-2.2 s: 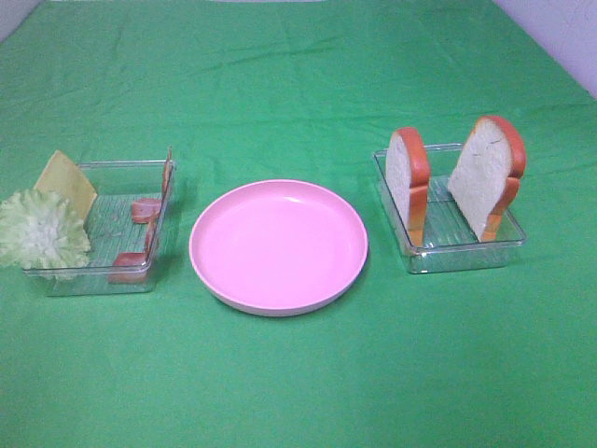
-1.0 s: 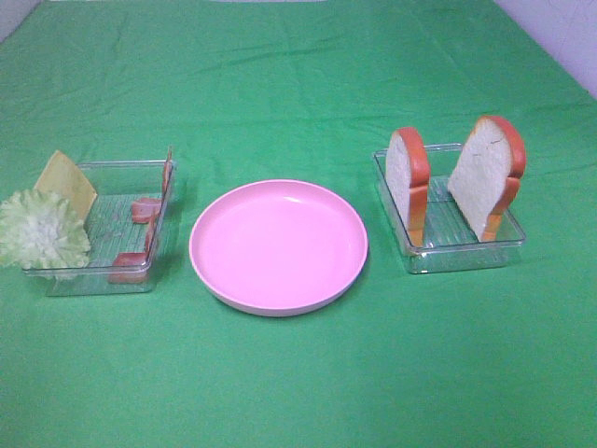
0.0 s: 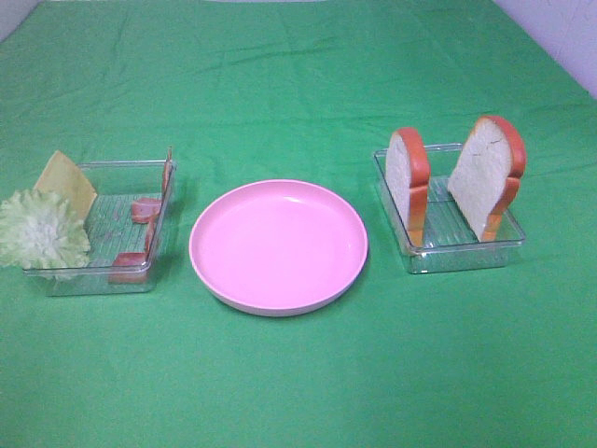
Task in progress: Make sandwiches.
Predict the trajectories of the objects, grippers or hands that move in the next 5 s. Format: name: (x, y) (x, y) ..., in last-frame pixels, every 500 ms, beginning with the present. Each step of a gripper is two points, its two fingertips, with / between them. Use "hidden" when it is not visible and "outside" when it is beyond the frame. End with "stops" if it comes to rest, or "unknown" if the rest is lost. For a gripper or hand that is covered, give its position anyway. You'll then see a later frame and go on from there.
bread slice: (408, 185) (408, 185) (408, 185) (408, 185) (408, 185) (408, 185) (401, 180) (371, 153) (342, 126) (299, 136) (254, 199)
right gripper: outside outside outside (469, 90)/(544, 104) (393, 102)/(460, 110) (390, 149)/(450, 151) (388, 159)/(432, 160) (364, 125)/(402, 129) (340, 91)/(373, 98) (304, 99)/(331, 109) (264, 167)/(286, 179)

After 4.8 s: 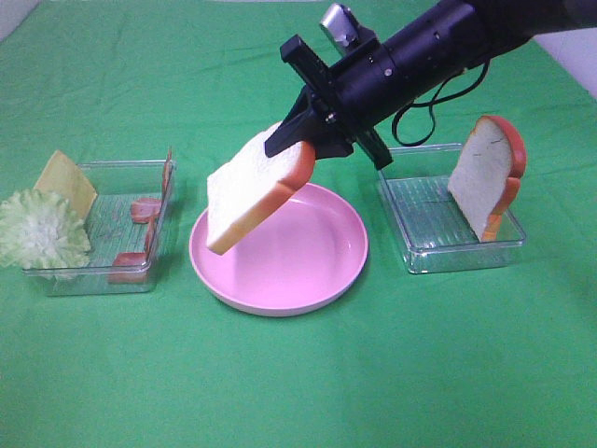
bread slice: (259, 187) (245, 218) (247, 226) (269, 226) (281, 235) (284, 244) stops
right gripper: (268, 154)/(291, 165) (258, 187)/(279, 199) (262, 200)/(282, 211) (271, 198)/(302, 209) (271, 196)/(335, 216) (307, 181)/(369, 184) (375, 121)/(450, 120) (479, 70)/(573, 66) outside outside outside

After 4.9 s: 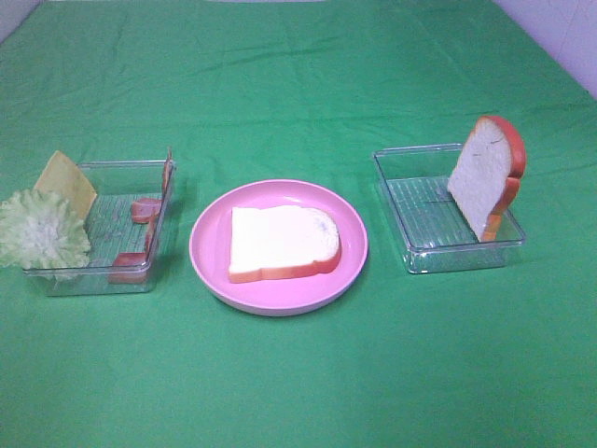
green lettuce leaf: (42, 233) (42, 233) (42, 233) (42, 234) (43, 234) (43, 234) (46, 234) (48, 235) (48, 236) (48, 236) (44, 201)
left gripper: outside outside outside outside outside (39, 210)/(0, 223) (43, 213)/(0, 225) (45, 216)/(3, 226) (41, 221)/(17, 225) (38, 224)/(31, 222) (44, 186)/(39, 185)

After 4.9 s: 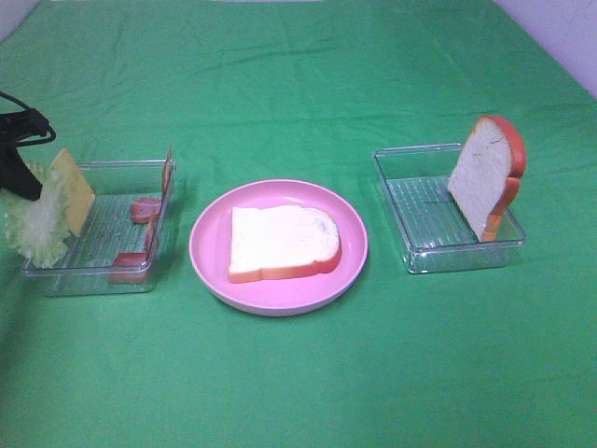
green lettuce leaf: (37, 214) (91, 122) (220, 58) (309, 185) (301, 216) (292, 221) (283, 227) (275, 231) stops
left gripper: (37, 199)/(32, 197) (89, 102)/(84, 104) (215, 35)/(210, 38) (314, 166)/(309, 170) (298, 198)/(291, 201) (301, 180)/(275, 188) (305, 161)/(259, 175) (297, 141)/(234, 156) (243, 112)/(170, 117) (208, 112)/(133, 113) (186, 132)/(114, 131)

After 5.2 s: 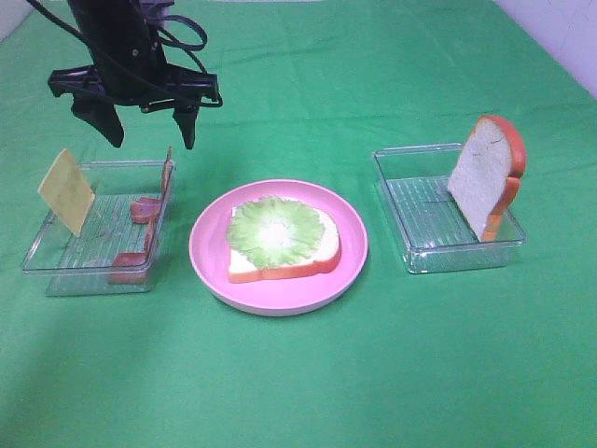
bacon strip: (155, 193) (155, 193) (155, 193) (155, 193) (152, 191) (219, 184) (285, 177) (303, 187) (289, 208) (279, 223) (271, 227)
left gripper: (189, 148)/(118, 147) (196, 180)/(130, 178) (188, 183)/(143, 182) (174, 180)/(158, 180) (164, 173)/(159, 173) (225, 163)/(219, 165) (285, 153)/(279, 156) (295, 161)/(289, 164) (271, 181)/(265, 183) (266, 190)/(249, 190) (288, 190)/(225, 186)

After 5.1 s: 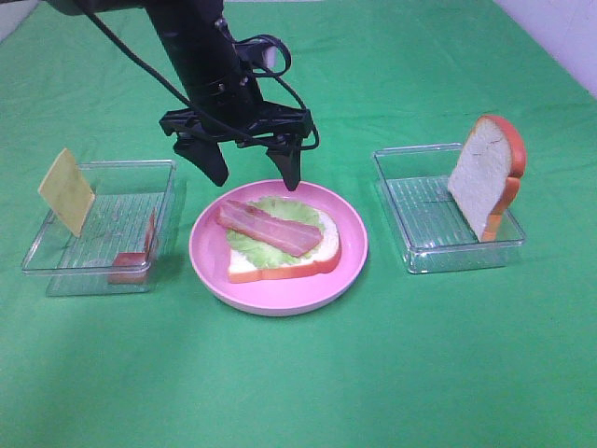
bacon strip: (136, 256) (136, 256) (136, 256) (136, 256) (136, 256) (136, 256) (136, 256) (136, 255) (181, 225) (251, 180) (292, 153)
left gripper: (292, 189)/(221, 185) (255, 132)/(178, 126) (198, 126)/(119, 121) (153, 202)/(70, 194) (157, 233)/(80, 226) (163, 245)/(101, 240) (150, 245)/(120, 243) (144, 244)/(133, 244) (187, 209)/(180, 211) (253, 157)/(247, 161) (293, 126)/(286, 132)

